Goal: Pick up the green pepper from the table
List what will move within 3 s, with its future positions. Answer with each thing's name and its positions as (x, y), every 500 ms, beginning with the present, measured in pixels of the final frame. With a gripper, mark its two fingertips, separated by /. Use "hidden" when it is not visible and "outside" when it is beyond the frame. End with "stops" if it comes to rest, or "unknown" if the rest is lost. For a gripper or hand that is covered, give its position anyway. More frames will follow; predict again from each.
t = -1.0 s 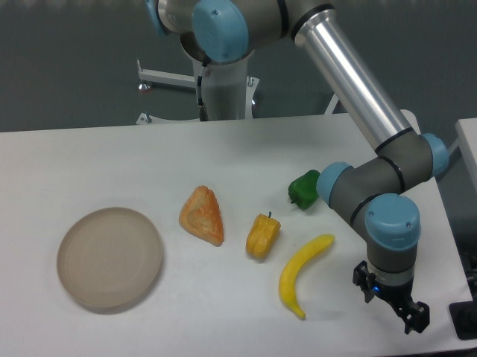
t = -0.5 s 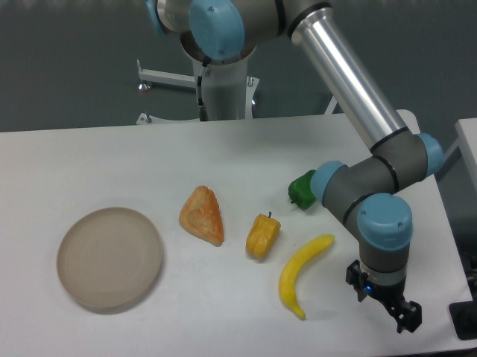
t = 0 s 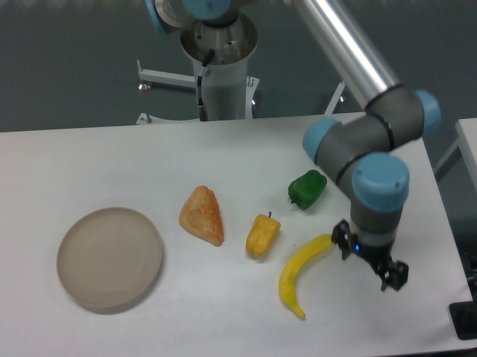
gripper: (384, 287)/(347, 258) (372, 225)/(336, 201) (355, 187)/(321, 166) (347, 183)/(315, 162) (337, 186)/(307, 164) (324, 191)/(295, 168) (318, 192)/(301, 179)

